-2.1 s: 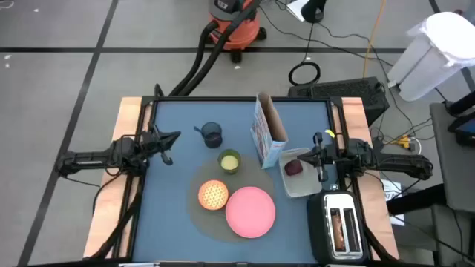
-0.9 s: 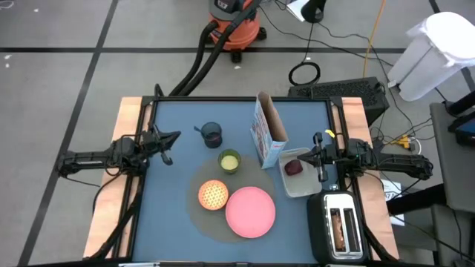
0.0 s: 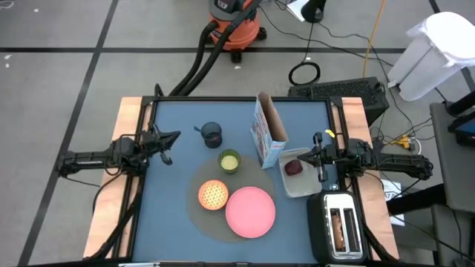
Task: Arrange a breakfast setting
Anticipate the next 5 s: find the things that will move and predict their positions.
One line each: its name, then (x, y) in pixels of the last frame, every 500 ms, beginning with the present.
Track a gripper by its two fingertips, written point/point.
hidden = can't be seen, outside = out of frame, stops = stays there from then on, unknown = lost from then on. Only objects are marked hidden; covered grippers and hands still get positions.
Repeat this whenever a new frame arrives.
light blue cereal box: (268, 131) (268, 131) (268, 131) (268, 131) (268, 131) (268, 131) (268, 131) (263, 132) (257, 135) (254, 139) (253, 139)
robot's left gripper: (181, 133)/(181, 133) (174, 127)/(174, 132) (183, 129)/(182, 137) (228, 119)/(231, 132) (259, 117)/(260, 131) (270, 119)/(268, 133) (267, 117)/(264, 130) (259, 122)/(255, 134) (250, 126)/(246, 138) (244, 132)/(240, 144) (247, 136)/(244, 143)

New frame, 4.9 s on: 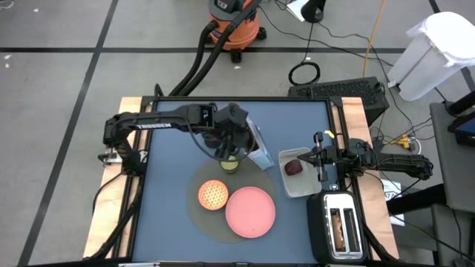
light blue cereal box: (253, 139) (255, 135) (259, 128) (265, 121) (268, 115) (269, 112) (270, 109) (271, 108) (272, 109) stops
robot's left gripper: (246, 135)/(242, 144) (246, 137)/(245, 137) (254, 128)/(254, 128) (257, 119)/(257, 119) (258, 108)/(258, 108) (253, 98)/(253, 98) (248, 99)/(248, 99) (249, 106)/(249, 106) (250, 107)/(250, 107) stops
robot's right gripper: (296, 159)/(296, 159) (298, 156)/(298, 156) (298, 156)/(298, 156) (298, 155)/(298, 155) (305, 146)/(305, 145) (310, 134)/(312, 123) (305, 136)/(308, 124) (299, 137)/(302, 125) (298, 136)/(301, 125) (297, 139)/(301, 124) (296, 146)/(298, 128)

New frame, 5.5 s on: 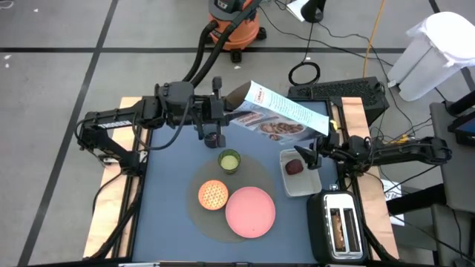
light blue cereal box: (275, 113) (273, 111) (274, 113) (278, 116) (282, 120) (286, 124) (286, 124) (285, 124) (284, 124) (274, 135) (273, 148)
robot's left gripper: (250, 110)/(250, 110) (252, 110)/(252, 110) (252, 112)/(252, 112) (252, 119)/(252, 119) (252, 119)/(252, 119) (265, 122)/(265, 122) (265, 122)/(265, 122) (265, 120)/(265, 124) (251, 118)/(251, 127) (203, 132)/(202, 140) (192, 145)/(193, 151)
robot's right gripper: (294, 145)/(296, 127) (284, 143)/(288, 123) (283, 143)/(288, 125) (284, 141)/(290, 123) (288, 149)/(290, 129) (288, 151)/(288, 130) (288, 147)/(288, 133) (288, 145)/(288, 136) (288, 145)/(288, 136) (285, 154)/(284, 145) (287, 161)/(284, 153)

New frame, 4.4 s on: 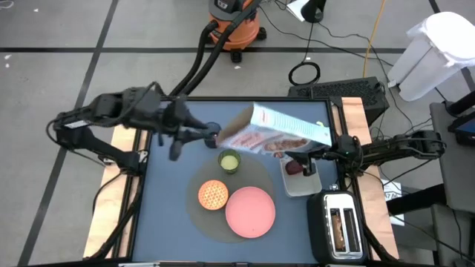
light blue cereal box: (275, 133) (273, 146) (274, 152) (267, 157) (261, 159) (254, 169) (247, 172) (245, 170) (242, 171) stops
robot's left gripper: (209, 129)/(208, 137) (194, 143)/(194, 149) (192, 151)/(193, 156) stops
robot's right gripper: (285, 152)/(284, 143) (287, 161)/(284, 153) (289, 163)/(286, 156) (284, 165)/(281, 157) (284, 165)/(281, 157) (279, 174)/(276, 166) (276, 175)/(273, 167) (276, 173)/(273, 164) (271, 174)/(269, 166) stops

